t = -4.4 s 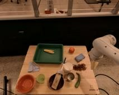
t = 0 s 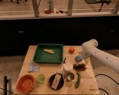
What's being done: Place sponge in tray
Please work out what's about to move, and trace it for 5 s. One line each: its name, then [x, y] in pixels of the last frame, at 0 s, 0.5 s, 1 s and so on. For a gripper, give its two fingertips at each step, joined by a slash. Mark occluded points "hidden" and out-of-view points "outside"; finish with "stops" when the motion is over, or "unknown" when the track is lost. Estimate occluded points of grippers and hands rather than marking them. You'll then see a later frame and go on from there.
blue sponge: [80, 58] [80, 58] [80, 58] [80, 58] [80, 58] [79, 58] [78, 57] [77, 57] [76, 56] [74, 55] [73, 55]
robot's right gripper: [87, 64]/[79, 54] [86, 64]/[79, 55] [86, 64]/[79, 55] [86, 63]/[79, 54] [85, 63]/[78, 54] [81, 60]/[79, 58] [81, 59]/[80, 59] [82, 57]/[81, 56] [82, 56]/[81, 55] [80, 55]/[79, 54] [77, 55]/[76, 54]

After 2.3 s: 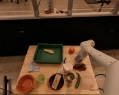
blue sponge: [79, 58] [78, 57] [77, 57] [76, 56] [75, 56] [74, 55] [73, 54] [71, 54] [69, 54] [67, 53] [66, 53]
robot's right gripper: [83, 62]/[78, 56] [81, 59]/[80, 59] [82, 58]/[81, 58] [82, 56]/[81, 55] [81, 55]/[80, 55] [78, 55]/[77, 54] [74, 54]/[74, 53] [71, 53]/[70, 52] [66, 52]/[65, 51] [63, 51]/[62, 50] [60, 51]/[59, 50]

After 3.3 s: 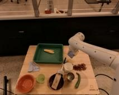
blue sponge: [72, 54] [70, 54] [68, 53] [66, 53] [65, 53] [63, 53] [61, 52] [59, 52] [57, 52] [55, 51] [53, 51]
robot's right gripper: [72, 53]/[71, 52] [69, 52]/[68, 51] [64, 51]/[63, 50] [62, 51]/[61, 50] [59, 51]/[58, 50] [58, 51]/[57, 50] [57, 51]/[56, 50] [56, 51]/[55, 50] [55, 50]/[54, 50] [54, 50]/[53, 50] [53, 50]/[52, 50]

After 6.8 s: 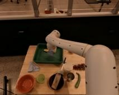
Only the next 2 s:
blue sponge: [51, 52] [50, 54] [51, 55] [51, 56] [52, 57]
robot's right gripper: [51, 51]/[50, 50] [51, 53]/[50, 52] [51, 55]/[50, 54] [51, 56]/[50, 55] [53, 56]/[50, 55]

